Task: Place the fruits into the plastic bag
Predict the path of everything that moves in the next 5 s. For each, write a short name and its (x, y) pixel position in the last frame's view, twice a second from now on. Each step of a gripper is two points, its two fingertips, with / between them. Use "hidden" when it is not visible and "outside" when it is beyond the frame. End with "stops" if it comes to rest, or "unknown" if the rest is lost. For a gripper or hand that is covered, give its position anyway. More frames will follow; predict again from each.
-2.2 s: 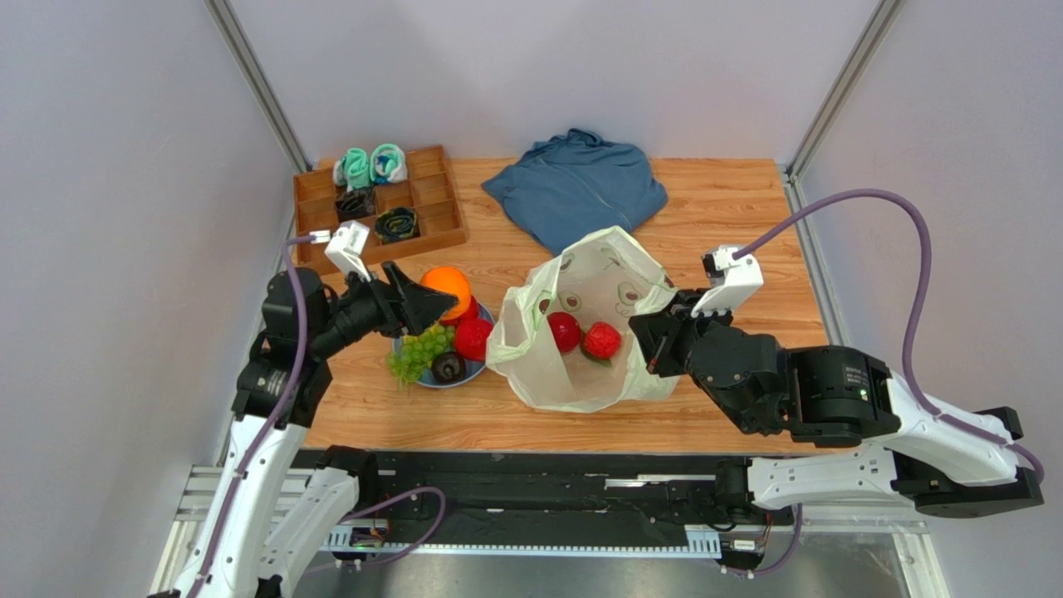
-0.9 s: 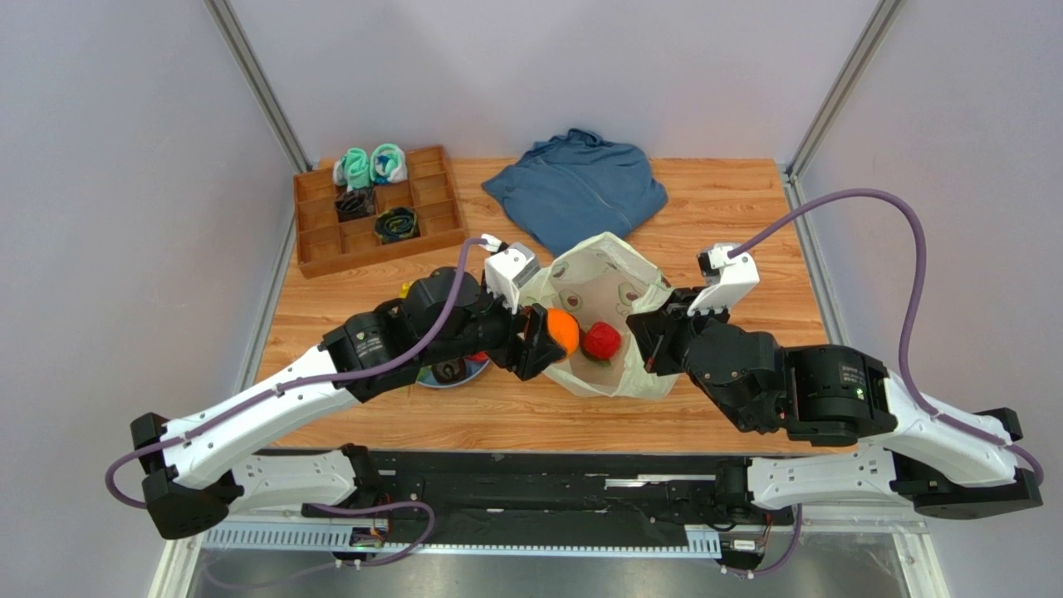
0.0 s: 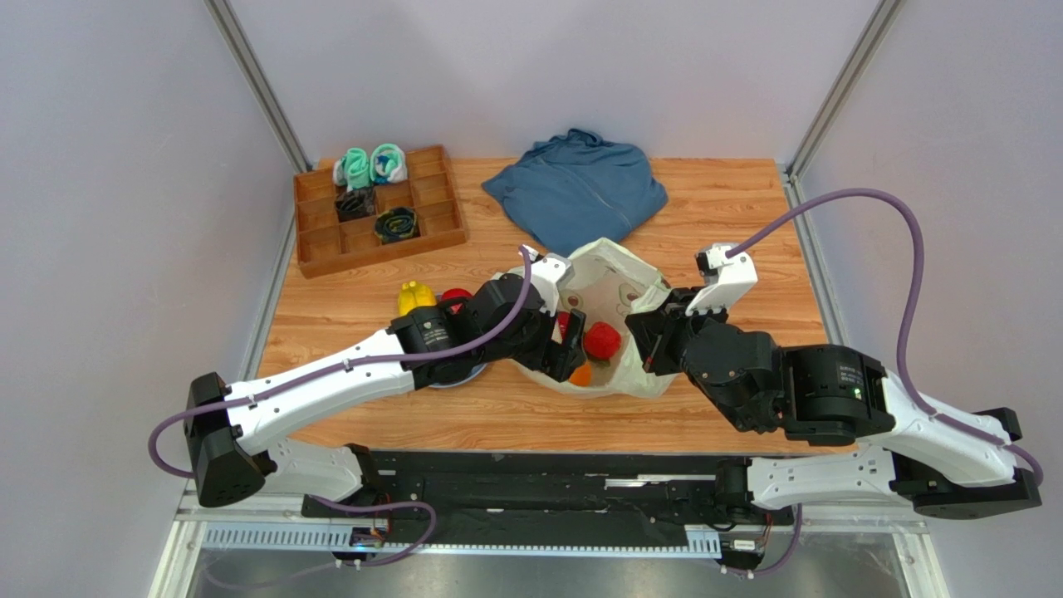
orange: (575, 369) (622, 359) stops
robot's left gripper: (545, 337)/(584, 359) (547, 335)/(586, 359) (554, 317)/(581, 361) (490, 263)/(524, 294) (385, 311)/(429, 304) (382, 354)/(412, 347) (390, 349)/(415, 342) (394, 356)/(415, 350) (400, 356)/(414, 352) (404, 355)/(406, 354) (401, 359)/(401, 359)

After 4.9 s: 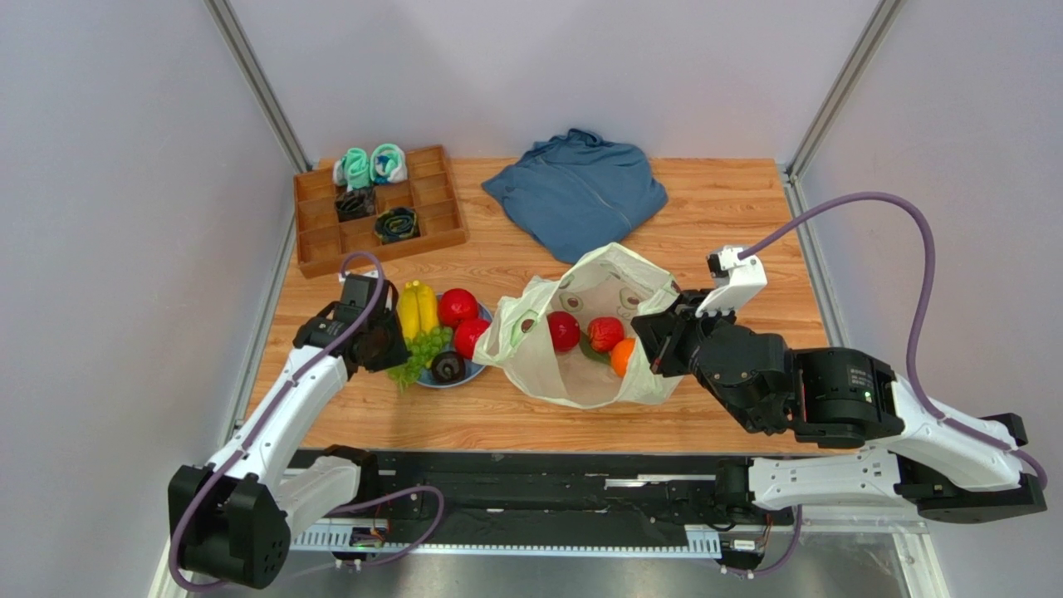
green grapes: (419, 354) (412, 355) (407, 347) (417, 320) (451, 283) (461, 285) (538, 306) (580, 338) (579, 369) (567, 369) (564, 369)
robot's left gripper: (403, 359)/(403, 359) (395, 354)/(395, 354) (391, 330)/(391, 330) (402, 307)/(402, 307) (436, 265)/(436, 265) (446, 267)/(446, 267) (533, 290)/(533, 290) (577, 323)/(577, 323) (576, 351)/(576, 351) (563, 344)/(590, 361) (548, 324)/(576, 353)
robot's right gripper: (636, 319)/(636, 319) (636, 319)/(636, 319) (635, 319)/(636, 319) (634, 319)/(634, 319) (627, 321)/(627, 321) (615, 321)/(616, 321) stops

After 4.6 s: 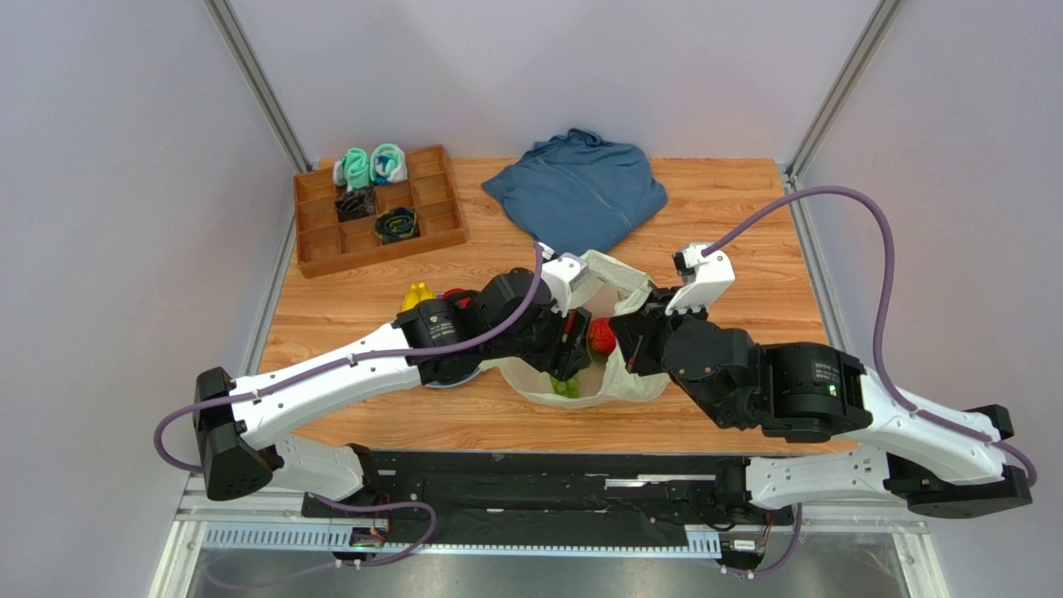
dark purple fruit: (448, 367) (448, 367) (448, 367) (448, 367) (448, 367) (448, 367) (448, 367) (447, 365) (439, 359) (443, 332) (483, 290)
robot's left gripper: (562, 344)/(590, 362) (531, 315)/(560, 350) (437, 272)/(480, 283) (411, 354)/(452, 344) (421, 364)/(457, 358) (426, 363)/(460, 359) (432, 364)/(464, 361) (433, 363)/(463, 360) (422, 358)/(452, 356) (425, 324)/(454, 325) (470, 287)/(491, 299)

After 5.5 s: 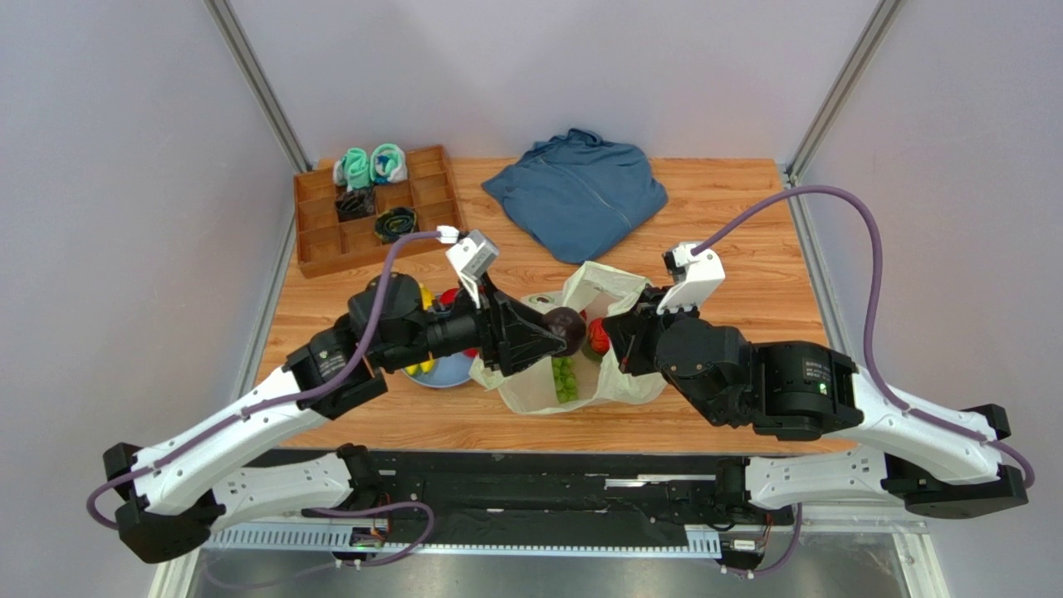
dark purple fruit: (563, 331) (573, 357) (574, 372) (586, 373) (592, 375) (593, 369) (592, 363) (593, 368) (593, 373) stops
robot's left gripper: (546, 318)/(564, 339) (558, 347)/(583, 364) (554, 354)/(584, 375) (555, 349)/(585, 374) (553, 326)/(578, 361) (510, 278)/(543, 305) (385, 292)/(428, 288) (366, 335)/(410, 327) (384, 333)/(424, 326) (397, 342)/(432, 336) (402, 341)/(435, 337)
robot's right gripper: (606, 320)/(606, 320) (608, 319)/(608, 319) (610, 319)/(611, 319) (610, 319)/(611, 319) (610, 318)/(611, 318) (616, 316)/(616, 316) (633, 303)/(633, 303) (629, 313)/(629, 313) (629, 316)/(629, 316) (620, 318)/(620, 318) (619, 318)/(620, 318)

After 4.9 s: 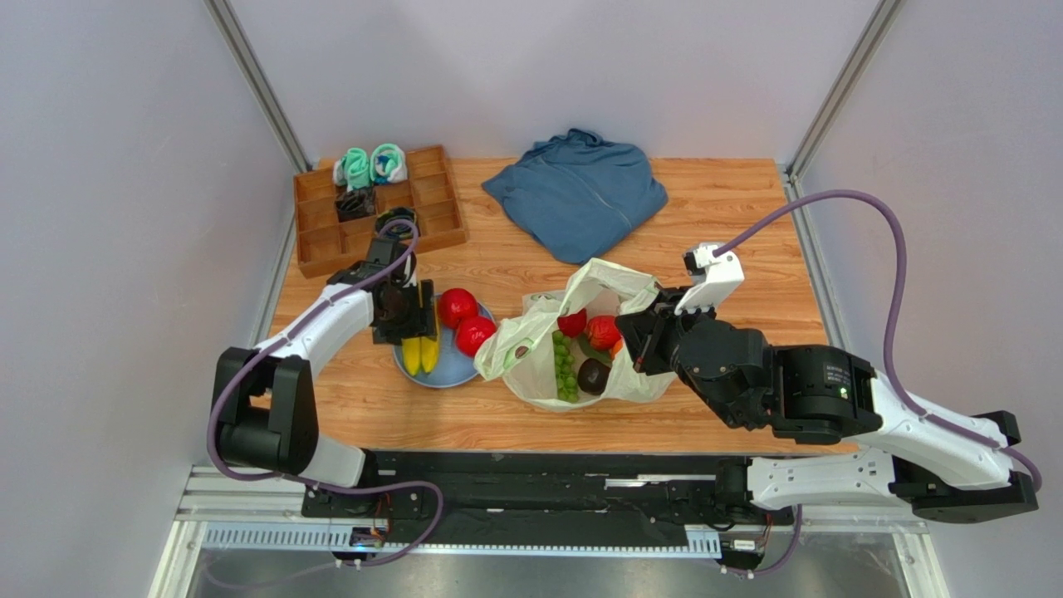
yellow bananas: (420, 327) (420, 329) (422, 329) (420, 329) (404, 325) (423, 302) (547, 312) (577, 334) (579, 350) (577, 358) (577, 362)
robot's left gripper: (401, 342)/(434, 337) (402, 343)/(436, 341) (404, 344)/(439, 342) (404, 344)/(439, 342) (383, 335)/(419, 333) (392, 310)/(428, 309) (532, 317)/(558, 342) (558, 339)/(587, 361) (554, 356)/(585, 375) (553, 356)/(589, 379) (557, 347)/(592, 376)

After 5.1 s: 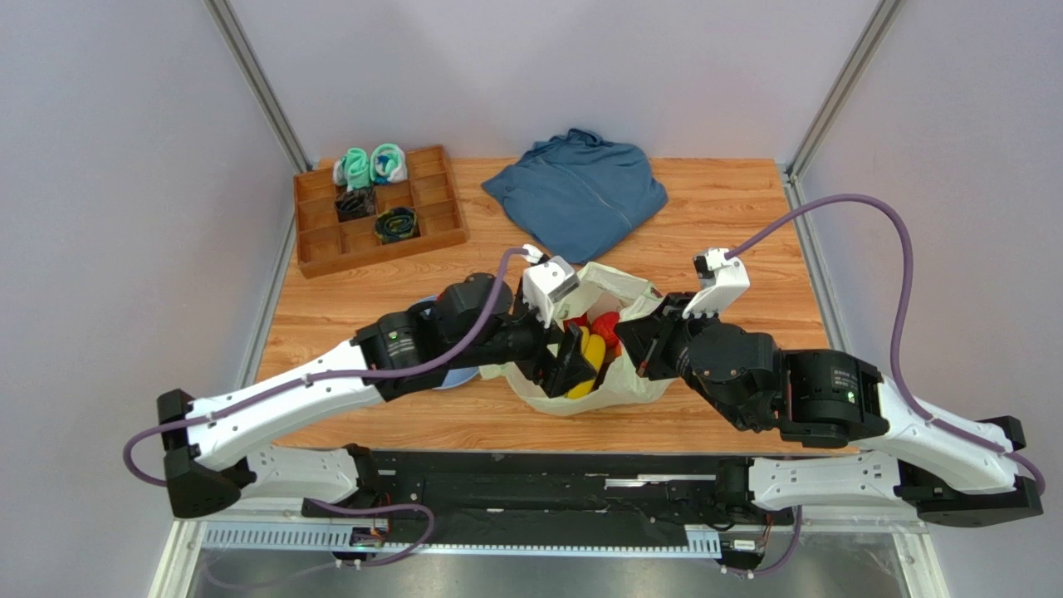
red apple: hidden (470, 341) (470, 341) (470, 341) (470, 341) (470, 341) (466, 336) (495, 326) (569, 333) (566, 349) (574, 385)
robot's left gripper: (567, 338)/(596, 372) (462, 251)/(501, 266) (426, 333)/(469, 328) (440, 338)/(483, 336) (446, 341)/(488, 340) (450, 344)/(489, 343) (446, 339)/(485, 338) (448, 311)/(480, 320) (554, 331)/(584, 355) (543, 355)/(583, 369) (541, 357)/(584, 373)

